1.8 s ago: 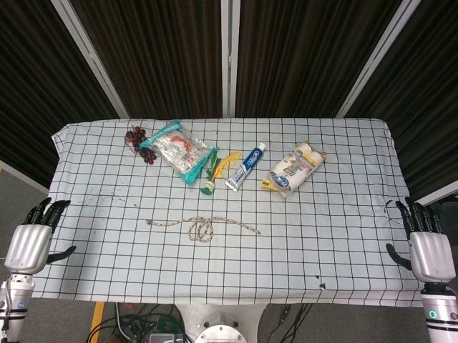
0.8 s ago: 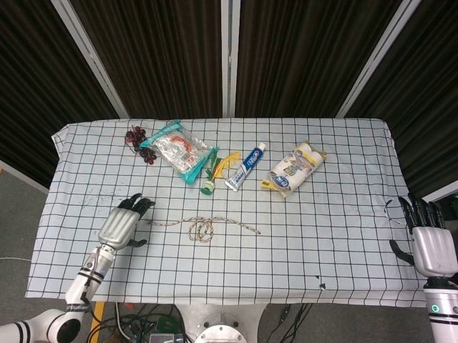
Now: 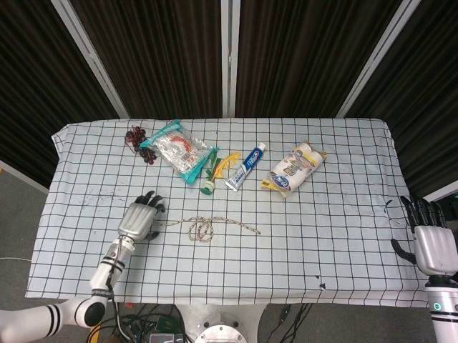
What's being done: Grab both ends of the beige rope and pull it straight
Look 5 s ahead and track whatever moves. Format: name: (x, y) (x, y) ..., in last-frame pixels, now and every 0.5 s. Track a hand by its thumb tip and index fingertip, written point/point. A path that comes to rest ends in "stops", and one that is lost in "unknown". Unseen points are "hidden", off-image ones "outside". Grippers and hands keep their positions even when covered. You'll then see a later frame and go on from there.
left robot hand: (158, 233)/(163, 211) (159, 229)/(163, 214) (159, 227)/(162, 217) (158, 226)/(159, 221) (158, 224)/(157, 222) (158, 223)/(157, 221) (157, 222)/(157, 220) (156, 222)/(155, 219) (153, 221)/(153, 219) (151, 220)/(151, 218) (149, 220)/(149, 218)
right robot hand: (393, 240)/(401, 197) (393, 241)/(401, 198) (393, 240)/(401, 198) (392, 240)/(400, 197) (391, 239)/(400, 197) (377, 240)/(383, 198) (334, 239)/(332, 202) (291, 235)/(284, 207) (273, 232)/(267, 209) (261, 231)/(256, 204) (251, 232)/(248, 201)

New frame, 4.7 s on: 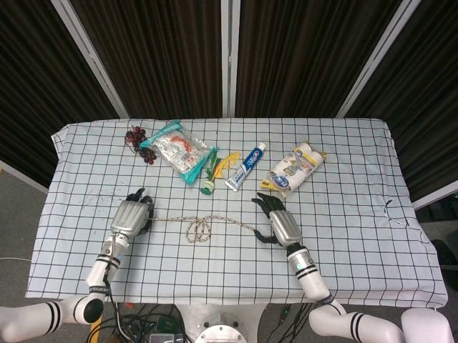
left robot hand: (150, 220)/(150, 218) (148, 220)/(149, 217) (147, 220)/(147, 217) (147, 220)/(147, 217) (146, 220)/(146, 217) (145, 219)/(146, 217) (145, 219)/(145, 217) (145, 219)/(145, 217) (142, 217)/(142, 215) (137, 215)/(137, 213) (128, 213)/(128, 211)
right robot hand: (255, 231)/(252, 200) (248, 233)/(245, 201) (247, 230)/(243, 203) (245, 227)/(240, 211) (246, 224)/(243, 214) (245, 223)/(243, 219) (245, 224)/(245, 222) (248, 224)/(248, 222) (251, 224)/(251, 222) (259, 226)/(259, 224) (273, 228)/(273, 225)

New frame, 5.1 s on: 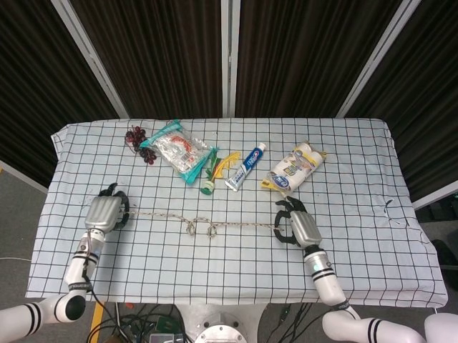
beige rope: (202, 223) (205, 220) (211, 218) (214, 219) (220, 223) stops
left robot hand: (127, 213)/(127, 211) (117, 210)/(117, 208) (110, 211)/(110, 209) (104, 212)/(103, 209) (107, 215)/(107, 213) (108, 217)/(108, 214) (110, 217)/(110, 215) (111, 218)/(110, 215) (111, 218)/(111, 216) (110, 217)/(110, 215) (107, 215)/(106, 202)
right robot hand: (276, 229)/(276, 226) (294, 227)/(295, 224) (313, 226)/(313, 223) (327, 227)/(328, 224) (332, 232)/(333, 229) (335, 234)/(336, 231) (335, 233)/(335, 224) (337, 232)/(338, 207) (342, 229)/(347, 196) (348, 224)/(357, 190) (353, 224)/(364, 187)

